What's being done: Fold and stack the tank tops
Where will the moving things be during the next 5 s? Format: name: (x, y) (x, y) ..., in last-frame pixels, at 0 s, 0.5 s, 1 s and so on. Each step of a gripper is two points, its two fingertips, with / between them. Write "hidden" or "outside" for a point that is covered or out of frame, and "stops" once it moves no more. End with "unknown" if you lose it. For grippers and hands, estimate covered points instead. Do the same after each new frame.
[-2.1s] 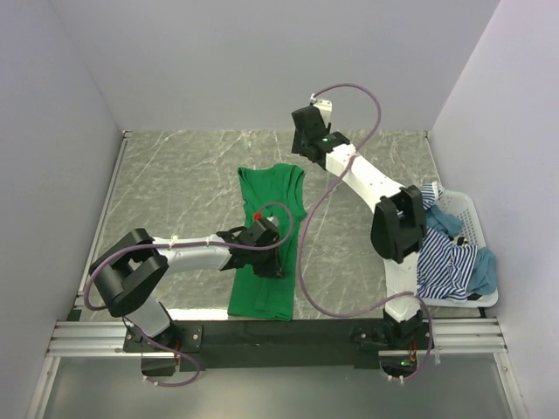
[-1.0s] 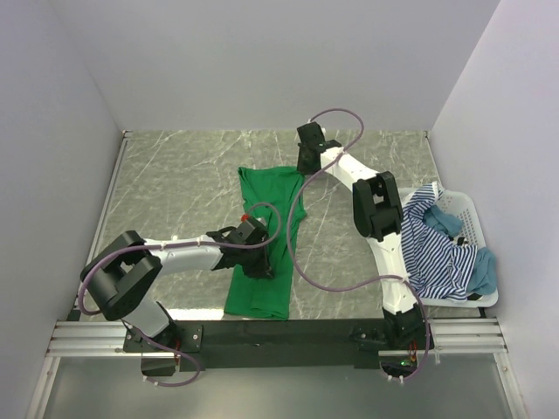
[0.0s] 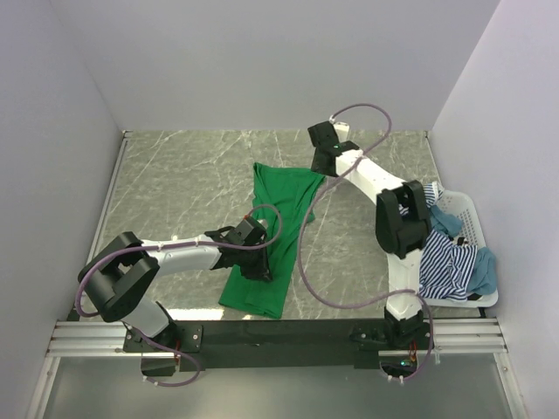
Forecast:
robot's left gripper: (270, 279)/(272, 279) (271, 279)/(273, 279) (271, 279)/(273, 279) (271, 279)/(273, 279) (271, 279)/(273, 279) (271, 279)/(273, 279) (271, 279)/(273, 279) (271, 279)/(273, 279) (269, 275)/(271, 274) (249, 278)/(260, 277) (252, 286)/(263, 286)
robot's right gripper: (320, 170)/(331, 172) (311, 216)/(321, 218) (304, 215)/(313, 217) (309, 217)/(309, 217) (307, 217)/(314, 218) (307, 217)/(314, 220) (310, 217)/(310, 217) (310, 207)/(310, 207) (293, 198)/(293, 198) stops

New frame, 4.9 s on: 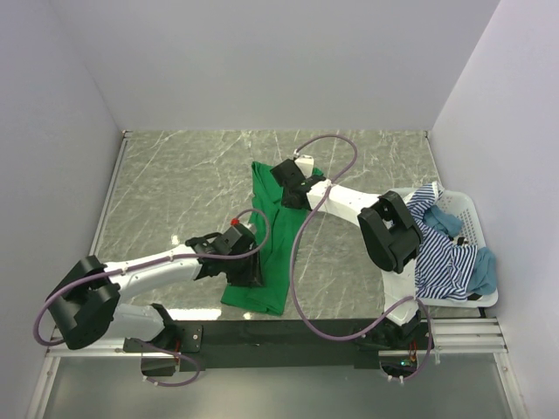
green tank top: (272, 237) (272, 237) (272, 237) (271, 236) (270, 237) (269, 238) (269, 239) (269, 239) (268, 238) (262, 241) (257, 235)
robot's left gripper: (252, 285)/(263, 284) (258, 287)/(258, 287) (264, 280)/(264, 280) (260, 288)/(260, 288) (253, 297)/(253, 297) (245, 290)/(258, 288) (248, 276)/(259, 275) (245, 272)/(255, 271) (236, 283)/(245, 281) (225, 282)/(231, 279) (205, 268)/(211, 263)
robot's right gripper: (293, 202)/(293, 202) (294, 202)/(294, 202) (301, 199)/(301, 199) (296, 193)/(296, 193) (282, 199)/(282, 199) (283, 195)/(294, 195) (291, 194)/(300, 195) (288, 203)/(295, 203) (292, 205)/(292, 205) (288, 204)/(289, 204) (263, 159)/(272, 160)

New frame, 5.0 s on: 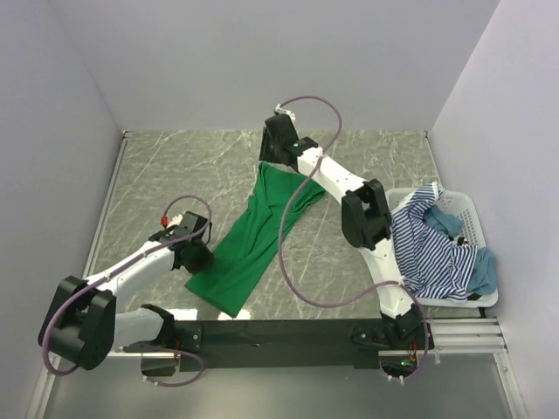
green tank top: (257, 235) (257, 235) (257, 235) (258, 238) (264, 228) (257, 217) stops
robot's left gripper: (204, 267)/(210, 262) (192, 261)/(198, 256) (197, 244)/(204, 239) (232, 251)/(240, 247) (229, 231)/(235, 228) (211, 202)/(224, 198) (205, 197)/(221, 189) (199, 222)/(212, 212) (193, 229)/(204, 218) stops
robot's right gripper: (262, 156)/(271, 158) (267, 160)/(276, 166) (267, 171)/(275, 177) (296, 186)/(303, 189) (314, 204)/(321, 208) (313, 212)/(321, 216) (325, 190)/(333, 196) (321, 200)/(329, 207) (330, 194)/(337, 201) (330, 188)/(337, 198) (327, 186)/(331, 198)

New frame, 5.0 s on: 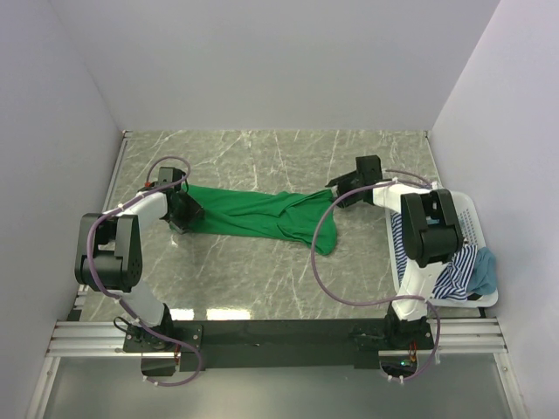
green tank top: (258, 216) (258, 216) (259, 215) (259, 215) (259, 215) (259, 215) (257, 213) (254, 210) (249, 208) stops
robot's left gripper: (192, 229)/(202, 218) (192, 229)/(202, 218) (191, 229)/(202, 218) (192, 229)/(202, 218) (191, 229)/(203, 218) (187, 228)/(199, 217) (185, 223)/(196, 212) (180, 216)/(191, 205) (172, 210)/(183, 198) stops
robot's right gripper: (327, 187)/(331, 198) (329, 194)/(329, 194) (337, 193)/(337, 193) (337, 192)/(337, 192) (337, 183)/(346, 190) (314, 223)/(324, 222) (316, 246)/(328, 243) (315, 251)/(323, 247) (299, 254)/(310, 247) (297, 260)/(307, 251) (304, 255)/(304, 255)

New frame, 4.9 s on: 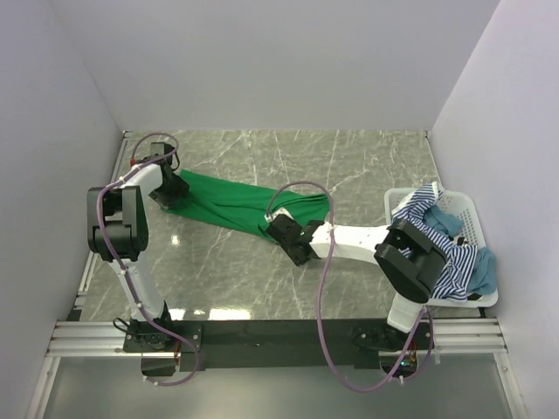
robot's left gripper: (173, 208)/(184, 196) (174, 209)/(185, 197) (185, 202)/(198, 190) (235, 211)/(251, 204) (252, 222)/(266, 218) (263, 216)/(263, 215) stops
robot's right gripper: (304, 255)/(304, 255) (304, 237)/(304, 237) (304, 241)/(304, 241) (306, 243)/(306, 243) (309, 245)/(309, 245) (308, 242)/(313, 242) (298, 248)/(310, 243) (307, 255)/(320, 248) (303, 254)/(315, 247) (302, 257)/(313, 249) (308, 251)/(308, 251)

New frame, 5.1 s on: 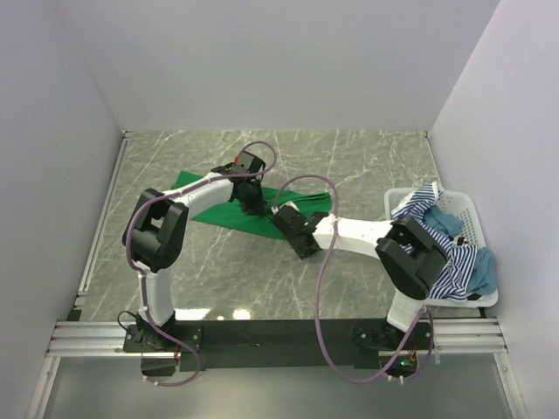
green tank top: (248, 209) (242, 208) (243, 209) (245, 209) (246, 209) (248, 209) (248, 209) (249, 211) (251, 214) (253, 216) (271, 229)
robot's left gripper: (265, 215)/(266, 214) (265, 215)/(266, 215) (266, 215)/(267, 214) (264, 215)/(269, 213) (262, 213)/(276, 209) (244, 192)/(259, 185) (194, 207)/(207, 196) (174, 212)/(184, 200) (167, 225)/(175, 213) (158, 229)/(168, 214) (162, 203)/(175, 188)
robot's right gripper: (310, 250)/(310, 250) (299, 241)/(299, 241) (301, 252)/(301, 252) (307, 250)/(309, 250) (308, 246)/(313, 247) (315, 244)/(321, 245) (319, 240)/(326, 241) (290, 213)/(302, 213) (240, 207)/(251, 207) (247, 222)/(258, 222) (271, 241)/(282, 240)

